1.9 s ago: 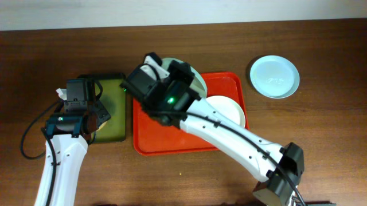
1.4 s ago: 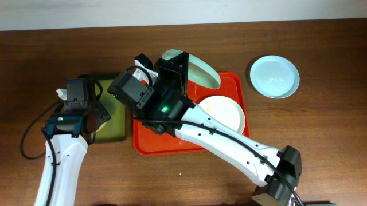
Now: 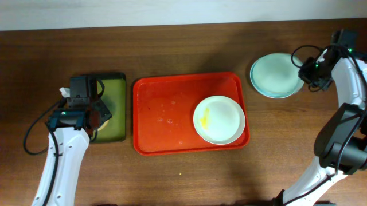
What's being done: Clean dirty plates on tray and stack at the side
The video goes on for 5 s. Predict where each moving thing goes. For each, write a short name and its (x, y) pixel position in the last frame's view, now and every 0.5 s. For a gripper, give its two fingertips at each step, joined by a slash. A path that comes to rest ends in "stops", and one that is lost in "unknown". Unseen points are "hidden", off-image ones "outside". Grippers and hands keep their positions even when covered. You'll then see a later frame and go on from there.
white plate: (219, 120) (219, 120) (219, 120) (219, 120) (202, 117) (197, 116) (195, 114) (188, 115) (180, 120) (179, 121) (176, 122)
green and yellow sponge: (100, 120) (101, 120) (102, 120) (102, 120) (102, 120) (103, 120) (112, 119) (140, 118) (165, 120) (173, 120) (164, 121)
robot's left gripper: (93, 116)/(93, 116) (94, 116)/(94, 116) (95, 116)/(95, 116) (95, 116)/(95, 116) (95, 116)/(95, 116) (97, 116)/(97, 116) (103, 115)/(103, 115) (137, 113)/(137, 113) (167, 118)/(167, 118) (175, 118)/(175, 118) (153, 120)/(153, 120)
robot's right gripper: (301, 78)/(305, 81) (271, 74)/(289, 85) (234, 116)/(259, 120) (236, 125)/(247, 128) (214, 123)/(224, 124) (222, 116)/(229, 118) (218, 116)/(222, 117) (211, 114)/(211, 114) (202, 117)/(202, 117) (202, 117)/(202, 117) (199, 118)/(199, 118)

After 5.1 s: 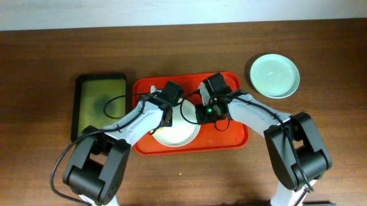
white plate: (175, 122) (176, 125) (176, 124) (175, 126) (175, 126) (175, 126) (182, 111) (189, 96) (197, 83) (205, 84) (206, 100)
green and yellow sponge: (161, 121) (177, 119) (176, 120) (158, 117) (173, 127) (162, 128) (140, 125) (119, 122) (102, 120) stops
robot's left gripper: (154, 119)/(154, 119) (178, 118)/(178, 118) (174, 118)/(174, 118) (152, 111)/(152, 111) (172, 126)/(172, 126) (153, 126)/(153, 126) (143, 111)/(143, 111) (111, 111)/(111, 111) (96, 118)/(96, 118) stops
robot's right gripper: (198, 118)/(198, 118) (199, 118)/(199, 118) (199, 118)/(199, 118) (198, 119)/(198, 119) (198, 119)/(198, 119) (198, 119)/(198, 119) (200, 122)/(201, 122) (213, 90)/(213, 90) (194, 67)/(194, 67) (195, 64)/(195, 64) (221, 73)/(221, 72)

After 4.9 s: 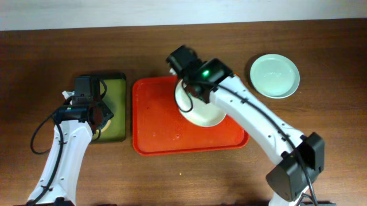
white plate: (201, 102) (225, 93) (250, 84) (275, 74) stops
green and yellow sponge: (102, 120) (102, 119) (102, 118) (103, 117) (105, 104) stops
robot's left gripper: (96, 119)/(96, 119) (96, 119)/(96, 119) (96, 116)/(96, 116) (96, 115)/(96, 115) (99, 103)/(99, 103) (97, 106)/(113, 97) (85, 108)/(112, 93) (100, 144)/(126, 131) stops
robot's right gripper: (213, 79)/(214, 79) (285, 58)/(286, 58) (300, 77)/(300, 77) (295, 75)/(308, 81) (274, 66)/(296, 76) (247, 72)/(275, 73) (259, 111)/(293, 106) (261, 153)/(294, 145) (260, 153)/(293, 145) (270, 158)/(306, 151) (260, 142)/(296, 130)

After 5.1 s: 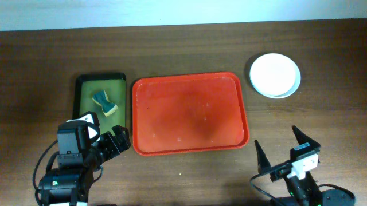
robot's left gripper: (101, 144)/(127, 131) (101, 144)/(127, 131) (101, 144)/(127, 131) (101, 144)/(127, 131) (101, 144)/(127, 131) (101, 145)/(127, 131) (98, 141)/(128, 137) (104, 139)/(134, 140) (103, 128)/(133, 130) (97, 130)/(128, 130) (96, 130)/(128, 130)
robot's right gripper: (255, 139)/(290, 126) (243, 131)/(273, 118) (246, 127)/(277, 117) (253, 127)/(283, 122) stops

